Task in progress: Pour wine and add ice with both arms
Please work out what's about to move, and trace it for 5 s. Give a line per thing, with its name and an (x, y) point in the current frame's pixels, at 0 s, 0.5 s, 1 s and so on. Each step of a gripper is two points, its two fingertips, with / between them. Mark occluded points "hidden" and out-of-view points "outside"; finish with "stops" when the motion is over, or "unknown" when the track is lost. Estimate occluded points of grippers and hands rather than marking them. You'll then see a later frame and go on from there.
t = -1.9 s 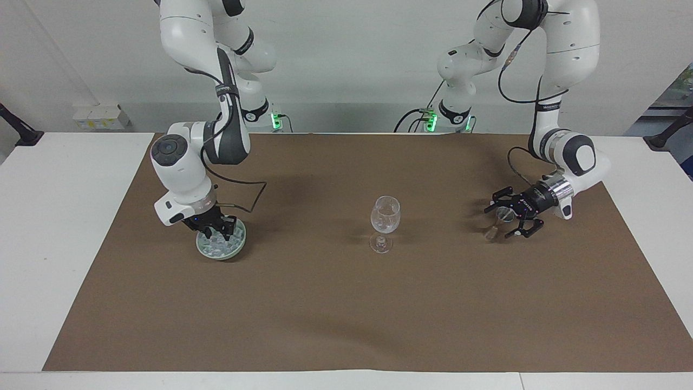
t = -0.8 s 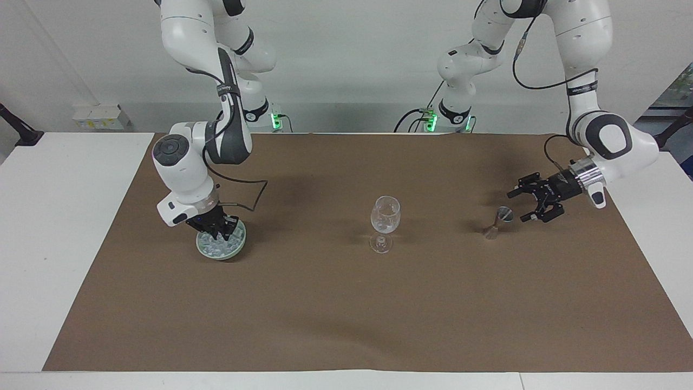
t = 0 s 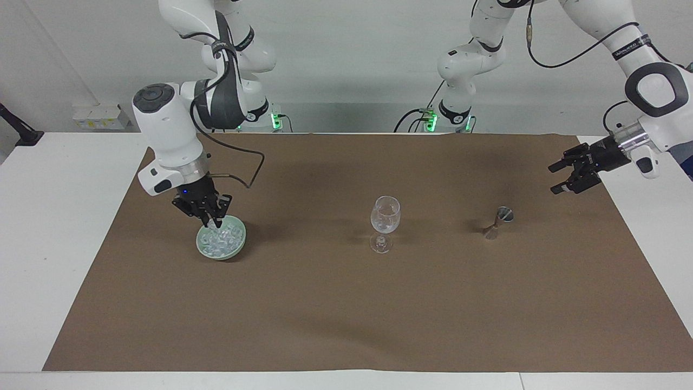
clear ice cube: (212, 224) (204, 190) (203, 171) (216, 166) (256, 160) (316, 162) (361, 176) (382, 186) (387, 202) stops
robot's left gripper: (553, 191)/(550, 171) (554, 181)/(559, 164) (558, 176)/(570, 162) (552, 166)/(574, 156) (540, 143)/(571, 139) (527, 138)/(561, 136) (530, 134)/(565, 132) (528, 131)/(562, 129) (529, 122)/(564, 121) (533, 119)/(568, 117) (532, 114)/(567, 113)
robot's right gripper: (209, 225)/(219, 226) (200, 189)/(211, 189) (198, 169)/(209, 170) (204, 166)/(214, 167) (249, 159)/(260, 158) (311, 161)/(321, 160) (362, 177)/(372, 177) (379, 186)/(389, 185) (381, 207)/(391, 206) stops

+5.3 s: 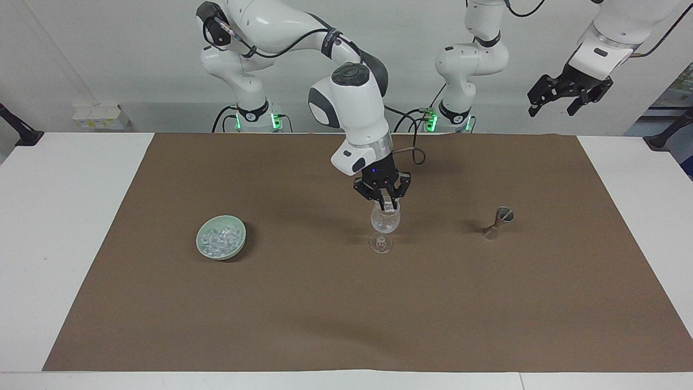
clear ice cube: (389, 206) (389, 206) (387, 214) (386, 221) stops
robot's right gripper: (385, 208)/(394, 207) (384, 208)/(395, 207) (383, 208)/(396, 207) (383, 208)/(396, 207) (367, 200)/(390, 199) (310, 175)/(342, 178) (268, 145)/(302, 152) (236, 134)/(273, 140) (200, 125)/(239, 131) (186, 134)/(225, 140) (178, 133)/(217, 139)

